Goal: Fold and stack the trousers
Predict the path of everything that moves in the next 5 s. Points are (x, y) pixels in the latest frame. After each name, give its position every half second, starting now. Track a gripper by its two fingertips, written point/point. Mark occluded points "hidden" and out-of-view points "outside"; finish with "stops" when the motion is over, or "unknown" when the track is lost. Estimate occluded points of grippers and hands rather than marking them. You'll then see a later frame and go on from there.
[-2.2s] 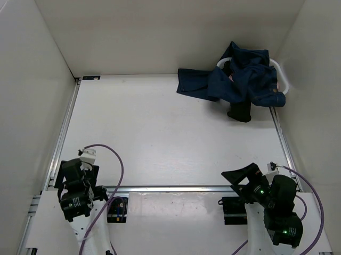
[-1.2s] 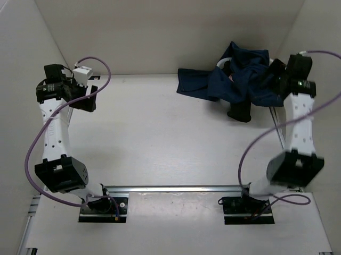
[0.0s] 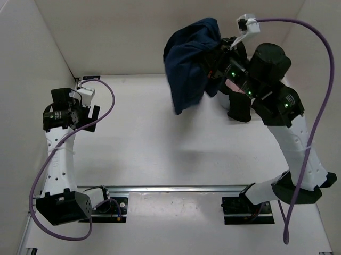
dark blue jeans: (192, 62) (180, 137) (179, 143) (179, 143) (174, 138) (164, 124) (169, 126) (184, 141) stops
robot's left gripper: (74, 120)/(93, 125) (72, 114)/(91, 121) (130, 127)/(140, 139) (142, 137)/(151, 145) (153, 141)/(153, 141) (106, 95)/(106, 95) (125, 110)/(130, 123) (100, 153)/(110, 166) (108, 165)/(116, 177) (92, 152)/(92, 152) (54, 148)/(54, 148)
robot's right gripper: (196, 53)/(197, 53) (177, 99)/(180, 100) (200, 127)/(216, 132) (193, 117)/(204, 129) (194, 129)/(194, 129) (200, 99)/(200, 99) (233, 114)/(233, 114) (232, 139)/(247, 148) (227, 166)/(241, 179) (237, 172)/(237, 172) (253, 161)/(253, 161)

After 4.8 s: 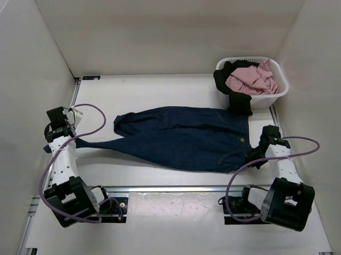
dark blue jeans: (182, 139) (183, 141) (183, 142) (183, 142) (183, 142) (182, 143) (180, 143) (179, 144) (174, 133) (183, 142) (188, 147)
robot's left gripper: (55, 140)/(55, 140) (54, 155)/(57, 157) (45, 153)/(61, 158) (68, 152)/(82, 153) (77, 152)/(77, 152) (63, 163)/(66, 163) (51, 170)/(66, 173) (64, 170)/(73, 171) (58, 130)/(58, 130) (68, 169)/(68, 169) (69, 179)/(71, 180)
robot's right gripper: (247, 164)/(247, 164) (254, 166)/(254, 166) (253, 170)/(253, 170) (252, 170)/(252, 170) (256, 165)/(256, 165) (256, 163)/(256, 163) (255, 163)/(255, 163) (257, 163)/(257, 163) (261, 149)/(261, 149) (261, 170)/(261, 170) (268, 170)/(268, 170)

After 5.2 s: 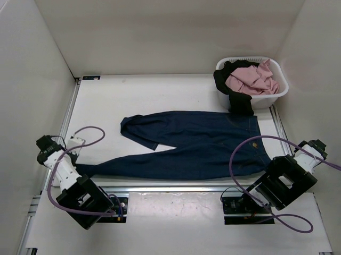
dark blue jeans: (190, 149) (189, 140) (191, 144) (192, 146) (190, 148) (187, 150) (185, 152) (182, 154) stops
robot's left gripper: (68, 172)/(68, 172) (64, 119)/(64, 119) (73, 167)/(73, 167) (69, 179)/(71, 180) (63, 181)/(63, 181) (59, 189)/(62, 197) (38, 169)/(46, 181) (67, 176)/(76, 183) (61, 160)/(72, 165) (86, 116)/(98, 124) (115, 130)/(123, 135)
robot's right gripper: (268, 170)/(268, 170) (261, 169)/(261, 169) (263, 170)/(263, 170) (265, 158)/(267, 173) (231, 139)/(244, 148) (203, 159)/(203, 159) (199, 175)/(199, 175) (205, 173)/(205, 173) (215, 158)/(215, 158) (219, 134)/(228, 138) (236, 137)/(242, 142)

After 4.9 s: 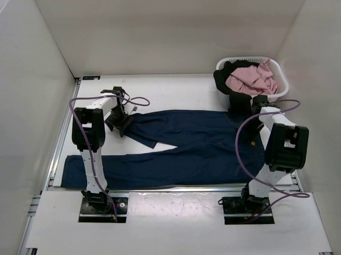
dark blue jeans: (180, 154) (179, 153) (177, 152) (177, 157) (175, 159) (175, 159) (175, 159) (173, 159) (168, 158) stops
robot's left gripper: (113, 131)/(122, 136) (126, 123)/(126, 123) (113, 103)/(113, 103) (115, 147)/(115, 147) (111, 144)/(114, 153) (82, 148)/(94, 155) (92, 141)/(104, 141) (94, 131)/(94, 131) (74, 130)/(74, 130) (78, 126)/(90, 128) (70, 150)/(83, 148)
robot's right gripper: (237, 134)/(244, 140) (236, 138)/(241, 142) (234, 141)/(239, 144) (233, 140)/(242, 146) (221, 111)/(233, 118) (206, 121)/(219, 126) (195, 117)/(209, 121) (199, 119)/(199, 119) (200, 120)/(200, 120) (201, 125)/(201, 125) (204, 128)/(204, 128)

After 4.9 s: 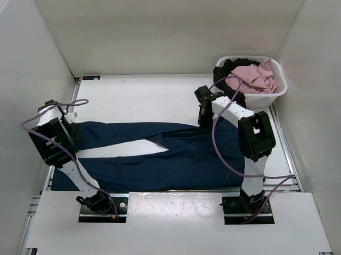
dark blue jeans: (166, 157) (166, 158) (164, 162) (164, 168) (165, 172) (165, 171) (167, 165) (171, 152) stops
robot's left gripper: (67, 148)/(81, 147) (79, 146)/(79, 146) (61, 149)/(62, 149) (52, 189)/(53, 189) (50, 188)/(50, 188) (53, 188)/(53, 188) (60, 180)/(60, 180) (68, 160)/(68, 160) (71, 165)/(71, 165) stops
robot's right gripper: (204, 128)/(204, 128) (204, 128)/(204, 128) (202, 124)/(202, 124) (209, 174)/(219, 175) (228, 158)/(241, 167) (237, 161)/(250, 171) (236, 158)/(237, 159) (248, 136)/(251, 140) (245, 158)/(250, 165) (246, 157)/(248, 160) (247, 153)/(251, 159)

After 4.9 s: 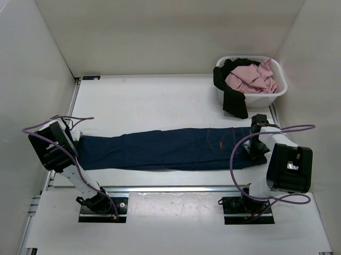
dark blue jeans: (172, 149) (172, 149) (172, 149) (171, 149) (170, 152) (168, 156) (166, 156) (165, 155) (167, 155) (168, 155) (159, 157)
robot's left gripper: (71, 166)/(71, 166) (71, 167)/(71, 167) (71, 168)/(71, 168) (70, 168)/(71, 168) (65, 157)/(65, 157) (64, 159)/(64, 159) (59, 160)/(66, 160) (58, 160)/(65, 160) (64, 150)/(71, 151) (88, 154)/(95, 156) (90, 155)/(96, 157)
robot's right gripper: (246, 153)/(250, 159) (250, 152)/(254, 157) (252, 151)/(253, 152) (255, 145)/(255, 145) (262, 146)/(262, 146) (256, 175)/(256, 175) (252, 168)/(262, 184) (247, 165)/(253, 178) (256, 164)/(256, 164) (248, 126)/(248, 126) (174, 141)/(174, 141)

